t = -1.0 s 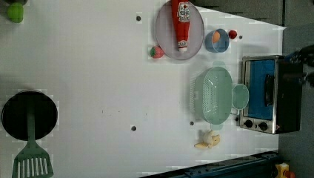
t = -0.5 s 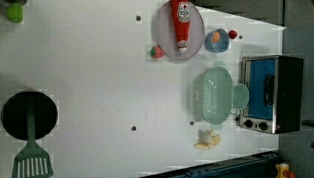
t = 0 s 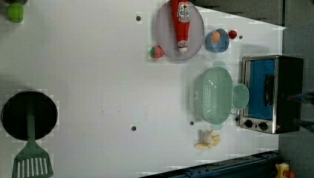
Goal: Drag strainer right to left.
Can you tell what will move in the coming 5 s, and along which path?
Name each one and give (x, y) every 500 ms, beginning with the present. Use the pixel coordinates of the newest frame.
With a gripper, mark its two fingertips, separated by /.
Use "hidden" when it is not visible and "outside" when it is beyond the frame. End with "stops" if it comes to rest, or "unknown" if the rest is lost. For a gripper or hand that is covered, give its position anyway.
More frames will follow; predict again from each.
green plastic strainer: (213, 95) (213, 95) (213, 95) (208, 96) (202, 97) (190, 97) (172, 101) (156, 104) (145, 101) (134, 97) (125, 98)
black robot gripper: (286, 98)/(293, 121) (227, 99)/(235, 120) (207, 83)/(211, 104) (198, 83)/(200, 103) (188, 88)/(190, 109) (176, 88)/(178, 109) (155, 90)/(158, 114) (138, 92)/(141, 116) (126, 87)/(128, 113) (113, 85)/(115, 111) (102, 87)/(105, 114)

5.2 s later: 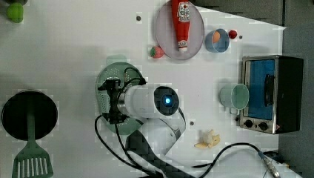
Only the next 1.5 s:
black robot gripper: (98, 89)/(102, 116) (147, 78)/(155, 105) (201, 56)/(212, 82) outside

